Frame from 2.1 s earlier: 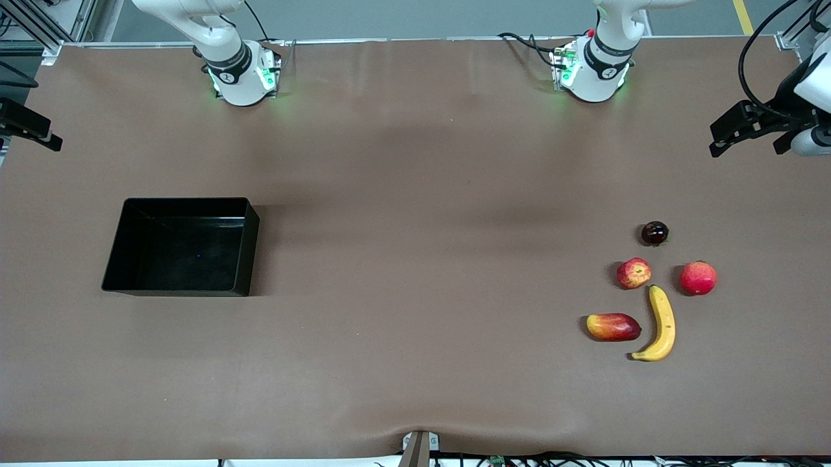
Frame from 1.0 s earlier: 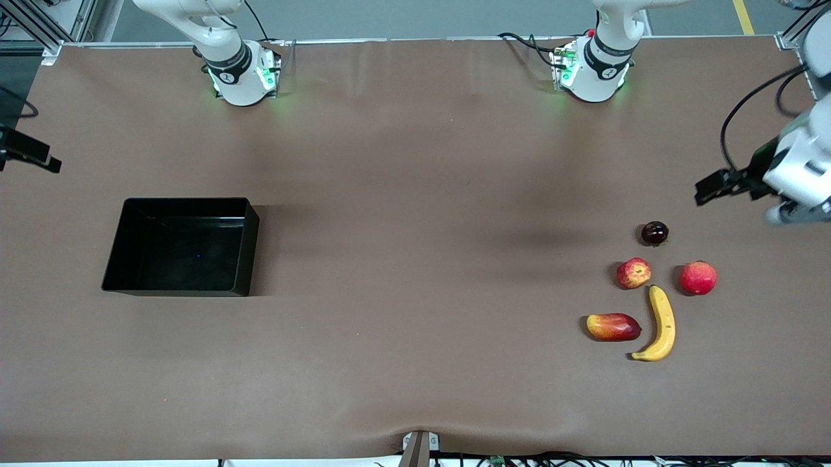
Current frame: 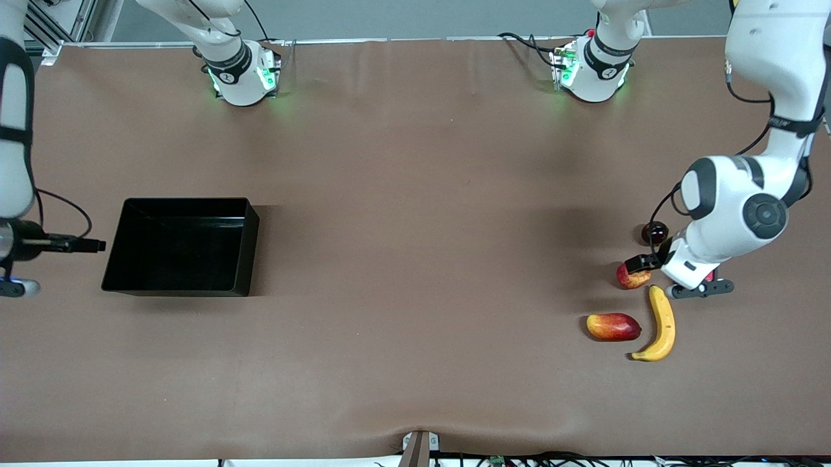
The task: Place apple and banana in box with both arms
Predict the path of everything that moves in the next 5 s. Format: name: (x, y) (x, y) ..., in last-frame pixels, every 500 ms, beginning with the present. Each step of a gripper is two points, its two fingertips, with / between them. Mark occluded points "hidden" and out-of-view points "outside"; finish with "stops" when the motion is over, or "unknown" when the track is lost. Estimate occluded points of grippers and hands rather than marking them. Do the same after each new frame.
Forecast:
black box: (182, 246) (182, 246) (180, 243) (177, 237) (227, 234) (334, 230) (391, 237) (431, 249) (444, 253) stops
red-yellow apple: (634, 274) (634, 274) (637, 273) (642, 270) (653, 260) (638, 245) (590, 237) (528, 237) (483, 246) hidden (467, 236)
robot's left gripper: (630, 271)/(665, 267) (618, 277)/(651, 273) (620, 277)/(643, 274) (627, 277)/(652, 274) (642, 263)/(670, 260) (625, 249)/(654, 243) (581, 240)/(609, 230) (510, 235)/(536, 225) (473, 251)/(497, 243) (456, 249)/(479, 243) (453, 246)/(483, 239)
robot's right gripper: (61, 240)/(101, 245) (83, 249)/(116, 250) (121, 243)/(133, 242) (113, 239)/(115, 238) (156, 229)/(158, 229) (264, 223)/(266, 223) (334, 230)/(336, 230) (383, 236)/(385, 236) (377, 238)/(399, 241) (320, 235)/(359, 240) (213, 231)/(255, 243)

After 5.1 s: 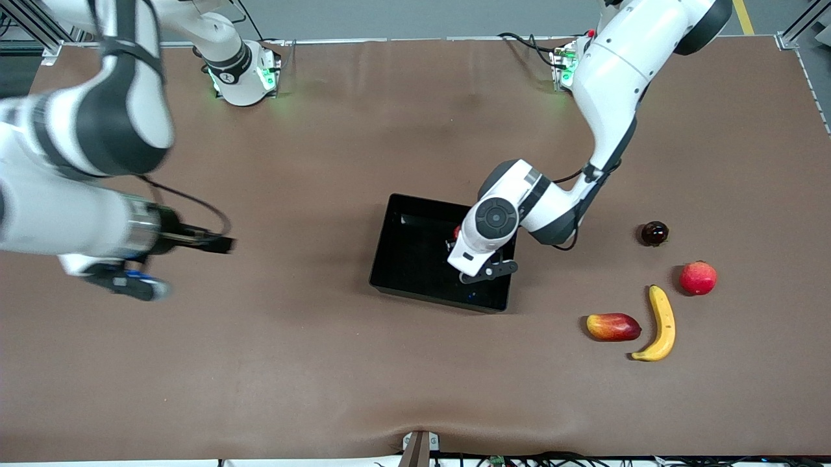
yellow banana: (661, 326) (661, 326) (661, 326) (661, 326) (662, 326) (664, 327) (637, 315) (522, 279) (452, 261) (434, 258) (425, 257)
robot's left gripper: (453, 250)/(486, 241) (518, 280)/(555, 266) (621, 298)/(659, 292) (650, 312)/(687, 311) (651, 316)/(676, 316) (668, 322)/(682, 322) (637, 306)/(653, 307) (518, 271)/(533, 270) (446, 248)/(460, 247) (425, 245)/(438, 245) (417, 246)/(430, 245)
robot's right gripper: (186, 231)/(228, 243) (58, 222)/(104, 230) (7, 175)/(62, 182) (2, 177)/(57, 183) (8, 164)/(56, 167) (11, 151)/(64, 153) (7, 148)/(62, 150) stops

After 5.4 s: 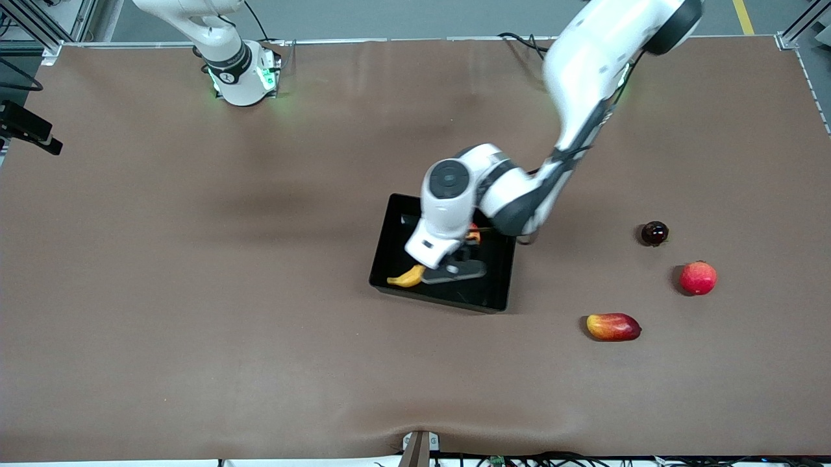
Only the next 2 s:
robot's left gripper: (426, 266)/(456, 262) (553, 287)/(597, 271) (645, 262)/(695, 250) (673, 204)/(726, 198) (683, 171)/(736, 165)

